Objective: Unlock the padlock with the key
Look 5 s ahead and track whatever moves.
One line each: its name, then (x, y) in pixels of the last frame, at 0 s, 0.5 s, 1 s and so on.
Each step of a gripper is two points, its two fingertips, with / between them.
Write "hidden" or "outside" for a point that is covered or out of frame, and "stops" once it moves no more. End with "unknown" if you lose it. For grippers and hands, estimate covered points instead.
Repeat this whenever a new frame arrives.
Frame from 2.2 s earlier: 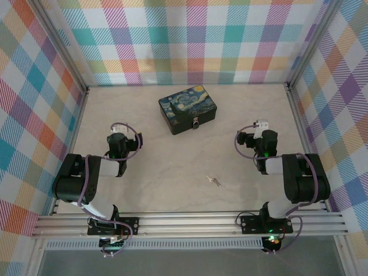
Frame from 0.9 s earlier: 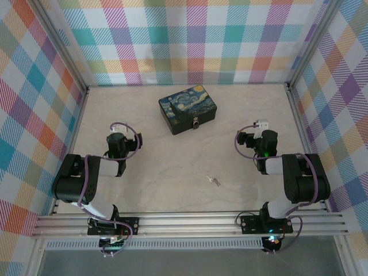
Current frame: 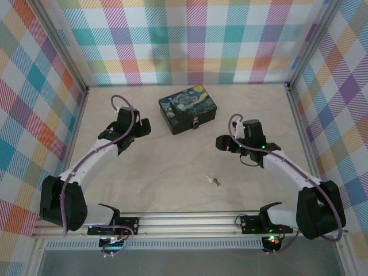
Starry Night painted box: (187, 109) (187, 109) (187, 109) (187, 111) (181, 118) (173, 127) (170, 130) stops
small metal padlock: (195, 124) (195, 124) (195, 124) (195, 126) (191, 133) (184, 142) (180, 146) (179, 147) (179, 147) hidden hidden
silver keys on a ring: (213, 181) (213, 181) (213, 181) (213, 181) (213, 181) (213, 181) (213, 181) (213, 181) (213, 181) (211, 183) (204, 172)
robot's left gripper: (125, 128)/(144, 124) (145, 139)/(163, 134) (155, 125)/(173, 119) (165, 121)/(178, 114) (155, 136)/(168, 129) (142, 147)/(157, 141) (149, 149)/(167, 145) (154, 154)/(171, 150) (153, 154)/(171, 151) (169, 159)/(184, 154) (179, 163)/(192, 154)
robot's right gripper: (217, 142)/(228, 143) (211, 165)/(219, 167) (210, 172)/(218, 175) (209, 170)/(217, 172) (207, 166)/(216, 169) (209, 172)/(217, 174) (210, 177)/(217, 178) (208, 178)/(215, 179) (210, 178)/(212, 178) (209, 177)/(209, 177) (204, 167)/(204, 167)

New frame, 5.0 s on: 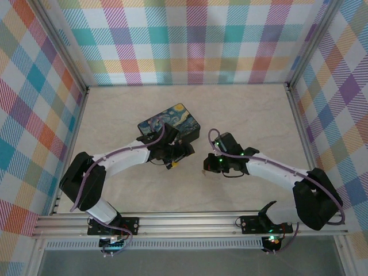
silver keys on a ring: (204, 172) (196, 165) (193, 156) (192, 154) (191, 152) (191, 151) (191, 150) (191, 150) (191, 149) stops
robot's left gripper: (179, 163)/(192, 154) (185, 160)/(193, 148) (188, 160)/(195, 147) (189, 159)/(194, 148) (191, 156)/(194, 147) (192, 153)/(194, 147) (194, 149)/(194, 148) (193, 149)/(193, 149) (190, 148)/(190, 148) (189, 145)/(189, 145) (189, 143)/(189, 143)
robot's right gripper: (204, 167)/(204, 167) (197, 160)/(197, 160) (194, 152)/(194, 152) (193, 148)/(193, 148) (193, 147)/(193, 147) (193, 147)/(193, 147) (193, 146)/(193, 146) (195, 145)/(195, 145) (196, 145)/(200, 147) (194, 145)/(197, 147) (194, 143)/(196, 146)

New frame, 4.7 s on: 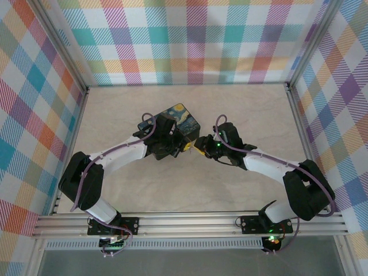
silver keys on a ring: (191, 147) (191, 146) (193, 146) (195, 146) (197, 147) (199, 147) (200, 146) (198, 143) (197, 141) stops
robot's left gripper: (189, 144)/(189, 144) (190, 142)/(190, 142) (190, 142)/(190, 142) (187, 147)/(189, 143) (192, 138)/(195, 136) (193, 149)/(196, 148) (195, 147)/(197, 146) (196, 145)/(198, 144) (195, 141)/(197, 139) (194, 138)/(195, 136) (194, 137)/(194, 137)
robot's right gripper: (194, 145)/(197, 148) (193, 141)/(195, 144) (195, 141)/(195, 141) (198, 139)/(198, 139) (198, 138)/(198, 138) (197, 139)/(197, 139) (196, 139)/(196, 139) (196, 137)/(196, 137) (194, 133)/(194, 133) stops

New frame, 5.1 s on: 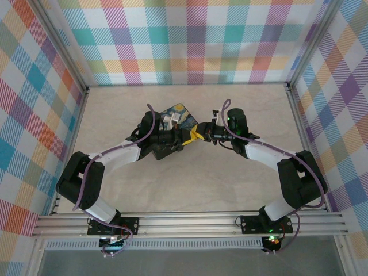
robot's left gripper: (194, 137)/(194, 137) (193, 132)/(193, 132) (193, 130)/(193, 130) (193, 129)/(193, 129) (192, 129)/(192, 129) (192, 130)/(192, 130) (192, 130)/(192, 130) (192, 131)/(192, 131) (192, 130)/(192, 130) (192, 131)/(193, 128) (190, 133)/(192, 129)
robot's right gripper: (192, 131)/(192, 131) (198, 133)/(200, 136) (195, 134)/(196, 136) (193, 131)/(194, 133) (193, 131)/(194, 133) (195, 127)/(196, 129) (195, 129)/(195, 131) (194, 131)/(195, 132) (193, 130)/(193, 131) (194, 130)/(194, 130) (195, 133)/(196, 133)

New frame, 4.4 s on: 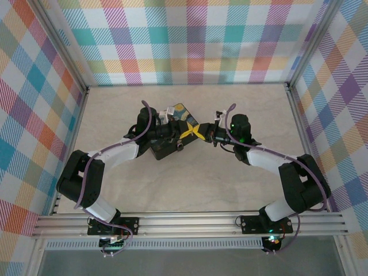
silver keys on a ring: (192, 133) (192, 134) (192, 136) (191, 137) (192, 137) (193, 137) (194, 141) (193, 142) (194, 142) (195, 141) (197, 139)
robot's left gripper: (192, 130)/(193, 129) (190, 132)/(193, 128) (189, 134)/(192, 131) (190, 134)/(192, 131) (191, 132)/(191, 132) (194, 132)/(194, 132) (194, 139)/(194, 139) (193, 138)/(193, 138) (193, 138)/(193, 138) stops
robot's right gripper: (193, 130)/(193, 130) (195, 133)/(195, 133) (195, 135)/(195, 135) (194, 137)/(194, 137) (194, 137)/(194, 137) (196, 137)/(199, 140) (194, 137)/(198, 140) stops

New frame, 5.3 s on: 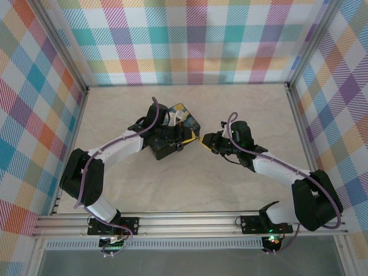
robot's right gripper: (201, 140)/(202, 142) (206, 141)/(209, 144) (206, 134)/(209, 135) (202, 135)/(204, 136) (200, 135)/(201, 136) (200, 135)/(201, 135) (207, 134)/(210, 133) (197, 138)/(201, 132) (193, 144)/(196, 137) (193, 141)/(196, 136) (193, 138)/(194, 137)

